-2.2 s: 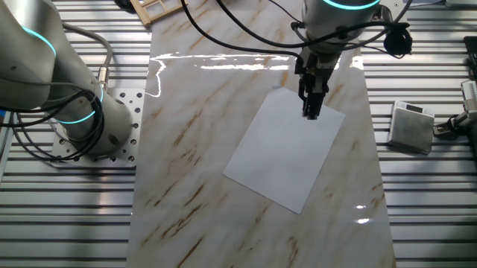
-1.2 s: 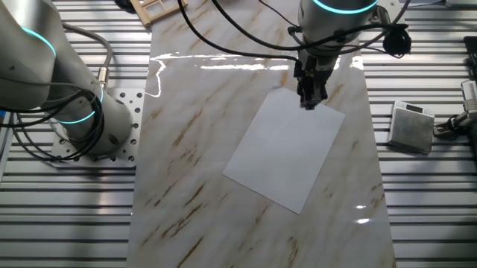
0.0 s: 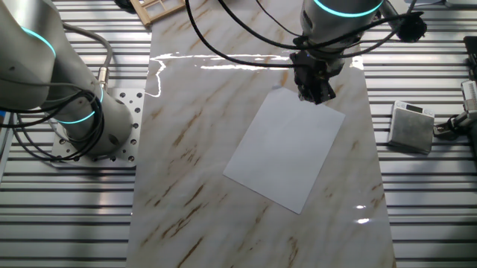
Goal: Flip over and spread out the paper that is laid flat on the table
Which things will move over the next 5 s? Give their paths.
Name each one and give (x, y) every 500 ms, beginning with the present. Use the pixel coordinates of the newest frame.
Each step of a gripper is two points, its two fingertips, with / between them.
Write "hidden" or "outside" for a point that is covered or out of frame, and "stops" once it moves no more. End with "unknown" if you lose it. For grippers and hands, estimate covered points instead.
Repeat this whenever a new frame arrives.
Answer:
gripper: (303, 96)/(303, 96) (303, 96)/(303, 96) (305, 92)/(305, 92) (312, 84)/(312, 84) (314, 75)/(314, 75) (307, 74)/(307, 74) (307, 74)/(307, 74) (307, 71)/(307, 71) (287, 74)/(288, 74) (274, 74)/(278, 79) (274, 78)/(278, 84)

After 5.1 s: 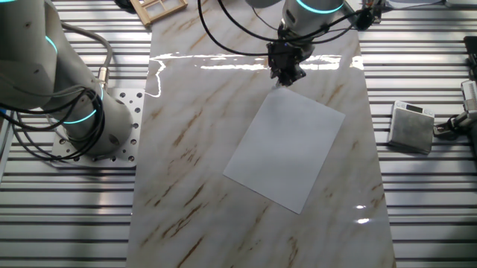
white sheet of paper: (285, 149) (285, 149) (285, 149) (285, 149) (285, 149) (285, 149) (285, 151) (285, 151) (285, 152) (284, 146) (282, 131)
gripper: (274, 79)/(278, 84) (274, 80)/(279, 86) (273, 79)/(281, 90) (274, 79)/(282, 90) (275, 80)/(283, 90) (276, 81)/(282, 90) (277, 84)/(281, 89) (278, 84)/(282, 88) (281, 86)/(281, 86) (282, 79)/(282, 79) (287, 61)/(287, 61)

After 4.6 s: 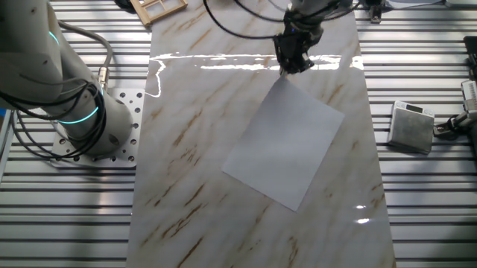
white sheet of paper: (284, 144) (282, 127) (280, 116) (278, 106) (277, 105) (276, 106) (269, 109) (264, 110) (266, 105) stops
gripper: (283, 75)/(283, 75) (289, 51)/(289, 51) (297, 38)/(297, 38) (295, 37)/(295, 37) (295, 37)/(295, 37) (296, 37)/(296, 37) (290, 38)/(290, 38) (279, 37)/(279, 37) (289, 29)/(289, 29) stops

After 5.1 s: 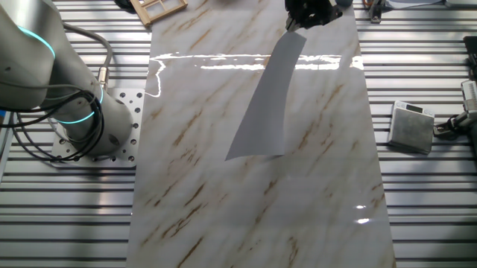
white sheet of paper: (267, 103) (267, 96) (264, 73) (259, 62) (264, 74) (274, 78) (279, 88) (280, 96) (281, 103) (282, 110) (273, 118)
gripper: (290, 29)/(290, 29) (287, 23)/(287, 23) (285, 2)/(285, 2) outside (292, 7)/(292, 7) (293, 17)/(293, 17) (295, 29)/(295, 29) (299, 39)/(299, 39) (300, 43)/(300, 43) (301, 48)/(301, 48) (300, 47)/(303, 50)

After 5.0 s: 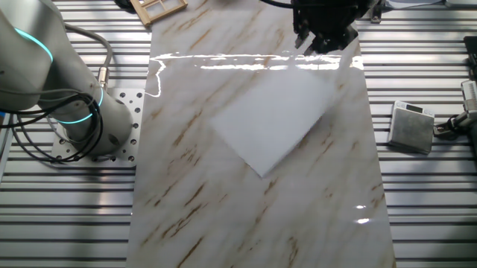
white sheet of paper: (273, 118) (263, 109) stops
gripper: (300, 47)/(303, 50) (294, 43)/(308, 56) (297, 47)/(302, 52) (293, 47)/(298, 51) (293, 46)/(298, 50) (294, 46)/(299, 50) (294, 46)/(298, 50) (270, 57)/(270, 57) (247, 64)/(247, 64) stops

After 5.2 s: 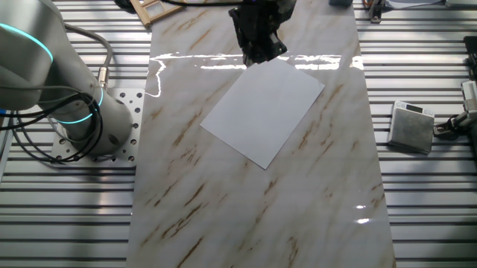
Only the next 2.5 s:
gripper: (248, 63)/(248, 63) (251, 65)/(251, 65) (278, 87)/(278, 87) (303, 117)/(303, 117) (302, 119)/(302, 119) (304, 129)/(304, 129)

